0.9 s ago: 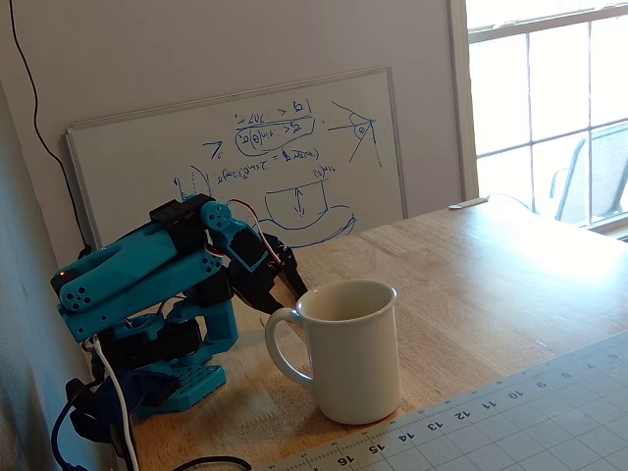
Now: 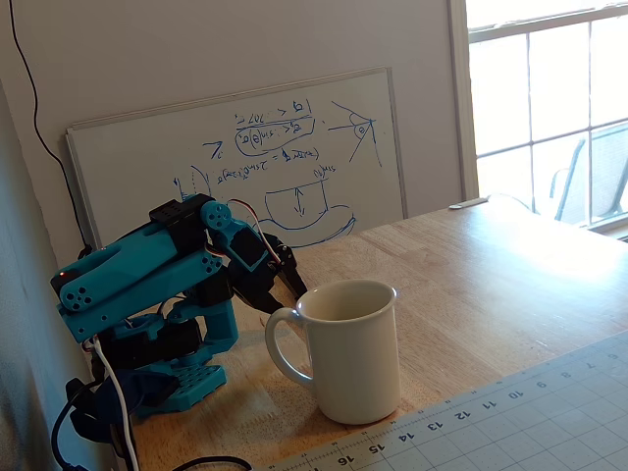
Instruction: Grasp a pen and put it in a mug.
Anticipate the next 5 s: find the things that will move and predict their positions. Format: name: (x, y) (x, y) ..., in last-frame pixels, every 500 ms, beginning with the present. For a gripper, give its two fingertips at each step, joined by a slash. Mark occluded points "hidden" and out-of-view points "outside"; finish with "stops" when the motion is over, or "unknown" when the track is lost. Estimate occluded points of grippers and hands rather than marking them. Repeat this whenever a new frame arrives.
blue and silver pen: (297, 287) (297, 287) (297, 287) (297, 287) (297, 287) (297, 287) (310, 269) (331, 238) (357, 200) (390, 146) (371, 153)
gripper: (301, 323)/(306, 317) (295, 288)/(300, 282) (289, 264)/(312, 249) (287, 276)/(324, 264) (267, 289)/(305, 285) (279, 288)/(316, 282) (281, 286)/(286, 286) (295, 260)/(300, 258) (362, 197)/(366, 195) (398, 121)/(399, 119) (378, 151)/(375, 149)

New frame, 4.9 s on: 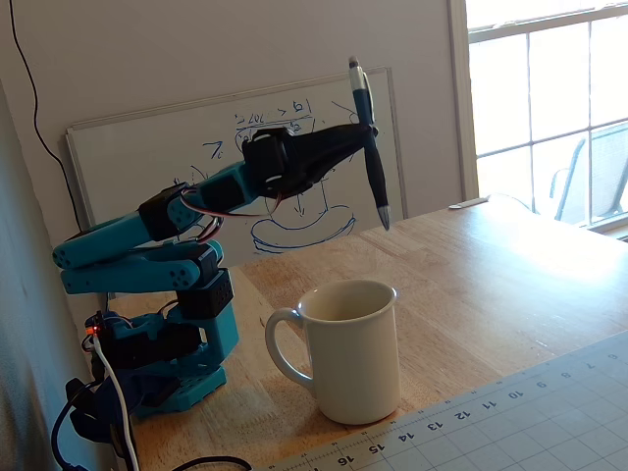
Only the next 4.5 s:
blue and silver pen: (370, 143) (374, 194) (370, 242) (366, 290) (363, 328) stops
gripper: (377, 129)/(375, 127) (383, 183)/(380, 182) (387, 245)/(385, 244) (383, 276)/(382, 276) (391, 245)/(387, 242) (392, 193)/(387, 178) (386, 210)/(386, 209) (353, 283)/(353, 282) (316, 321)/(317, 321) (309, 329)/(310, 328)

